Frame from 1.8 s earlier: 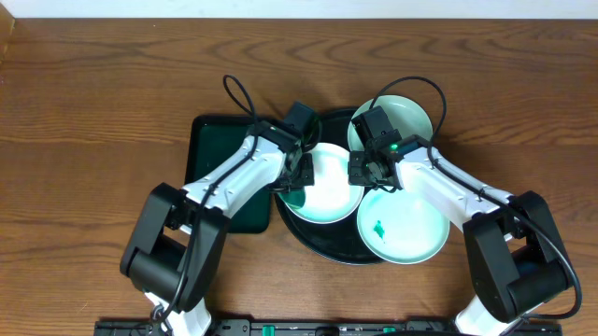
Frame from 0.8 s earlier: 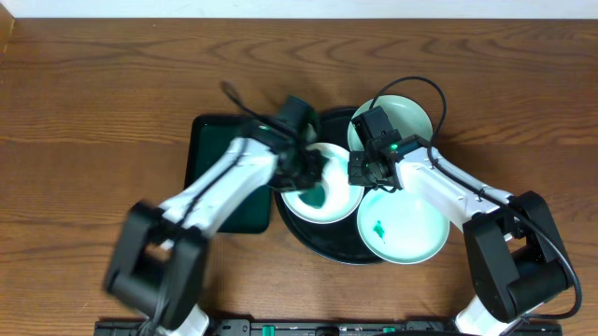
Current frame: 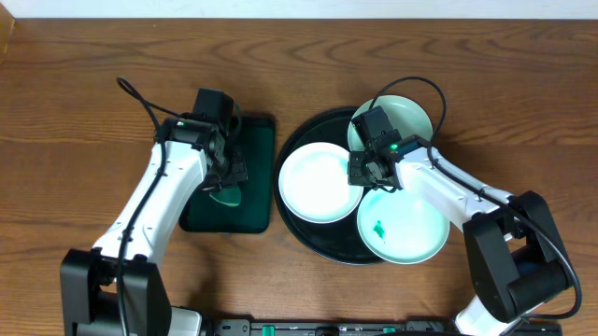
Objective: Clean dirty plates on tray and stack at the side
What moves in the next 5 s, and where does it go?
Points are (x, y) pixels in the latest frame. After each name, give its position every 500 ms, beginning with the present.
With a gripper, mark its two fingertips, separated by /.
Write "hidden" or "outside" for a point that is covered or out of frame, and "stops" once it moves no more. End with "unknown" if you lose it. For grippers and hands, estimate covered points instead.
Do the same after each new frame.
white plate: (320, 183) (320, 183) (320, 182) (319, 182) (319, 182) (319, 182) (319, 182) (319, 182) (320, 184) (326, 178) (324, 159)
robot's left gripper: (225, 179)/(227, 178) (222, 183)/(224, 183) (208, 187)/(232, 184) (172, 157)/(199, 147) (127, 171)/(160, 150) stops
robot's right gripper: (361, 174)/(361, 174) (360, 174)/(360, 174) (360, 174)/(360, 174) (360, 174)/(360, 174) (353, 173)/(364, 174) (354, 176)/(363, 177) (351, 178)/(360, 179) (355, 178)/(359, 178) (362, 182)/(362, 182) (367, 174)/(367, 174) (368, 157)/(368, 157)

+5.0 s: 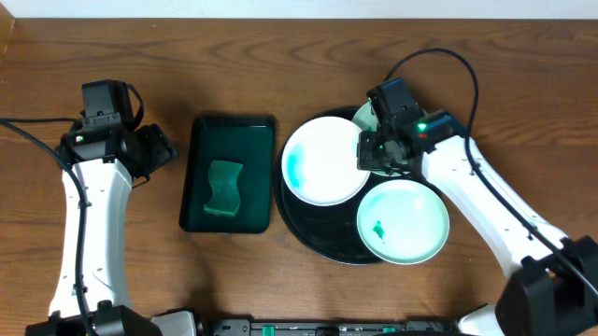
white plate: (326, 161) (295, 144) (267, 131) (247, 123) (239, 114) (231, 105) (235, 102) (236, 102) (236, 102) (236, 102) (233, 106)
robot's right gripper: (369, 157)/(369, 157) (350, 138)/(350, 138) (307, 133)/(307, 133) (291, 116)/(291, 116) (279, 97)/(279, 97) (257, 88)/(257, 88) (257, 87)/(257, 87) (257, 87)/(257, 87) (257, 87)/(257, 87) (257, 87)/(257, 87) (253, 91)/(253, 91)

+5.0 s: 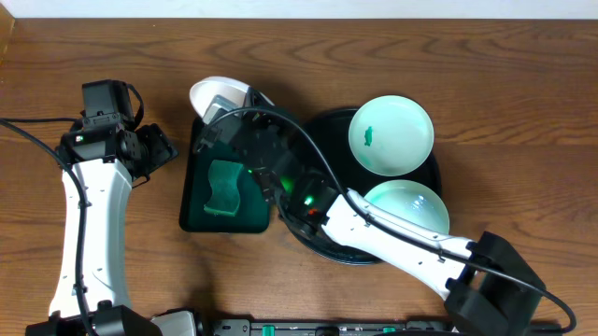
white plate: (233, 106) (233, 102) (240, 115) (272, 115) (360, 101) (454, 120) (504, 151) (496, 162) (492, 166) stops
robot's right gripper: (252, 91)/(252, 91) (258, 89)/(258, 89) (272, 101)/(272, 101) (302, 103)/(302, 103) (414, 96)/(414, 96) (521, 135)/(521, 135) (548, 171)/(548, 171) (529, 190)/(529, 190) (503, 164)/(523, 183) (383, 143)/(399, 140) (289, 210)/(297, 202)

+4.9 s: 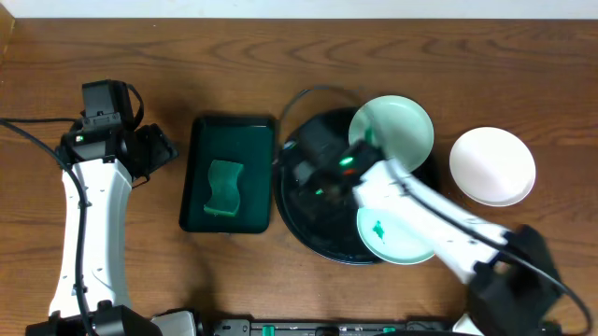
mint green plate: (403, 222) (403, 222) (403, 222) (403, 222) (403, 222) (389, 221) (361, 207) (349, 200) stops
robot's right gripper: (300, 200)/(308, 192) (300, 201)/(311, 192) (382, 177)/(432, 165) (433, 194)/(468, 195) (436, 214)/(458, 218) (436, 237)/(436, 237) (394, 214)/(394, 214) (384, 217)/(384, 217) (372, 202)/(393, 213) (380, 186)/(395, 186) (382, 193)/(388, 193)

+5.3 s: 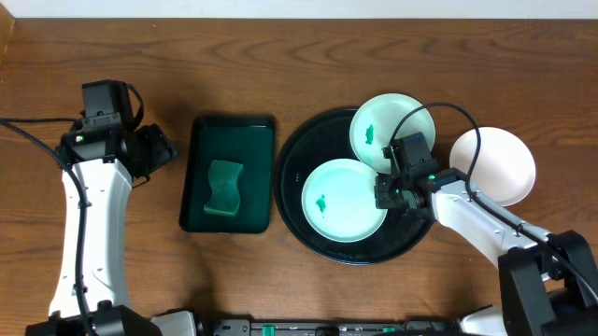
robot's left gripper: (126, 171)/(161, 149) (126, 171)/(161, 149) (126, 171)/(161, 149) (126, 171)/(161, 149) (159, 176)/(192, 157) (192, 174)/(222, 165) (203, 184)/(224, 179) (209, 185)/(226, 182) (216, 187)/(232, 184) (218, 189)/(232, 187) (223, 189)/(225, 189)
robot's right gripper: (385, 192)/(385, 192) (385, 189)/(397, 189) (387, 184)/(398, 184) (387, 185)/(398, 185) (382, 188)/(395, 187) stops

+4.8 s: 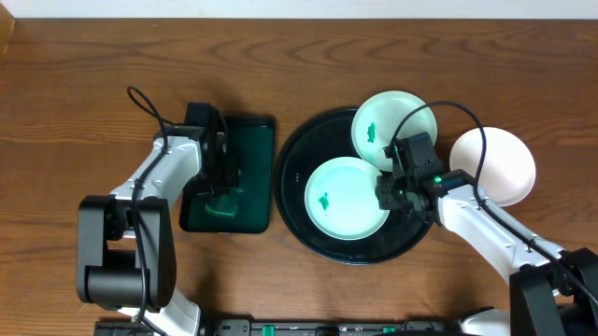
green sponge: (222, 191) (221, 185) (218, 170) (218, 173) (218, 173) (218, 177) stops
robot's left gripper: (223, 189)/(225, 189) (221, 181)/(223, 181) (215, 167)/(218, 166) (215, 171)/(217, 170) (215, 171)/(217, 170) (215, 171)/(217, 170) (216, 180)/(218, 180) stops
robot's right gripper: (377, 191)/(394, 190) (383, 189)/(387, 189) (378, 189)/(389, 188) (377, 190)/(390, 188) (383, 188)/(383, 188) (382, 188)/(382, 188) (379, 188)/(379, 188) (375, 185)/(381, 185) (372, 186)/(382, 185) (377, 187)/(393, 185) (386, 190)/(386, 190)

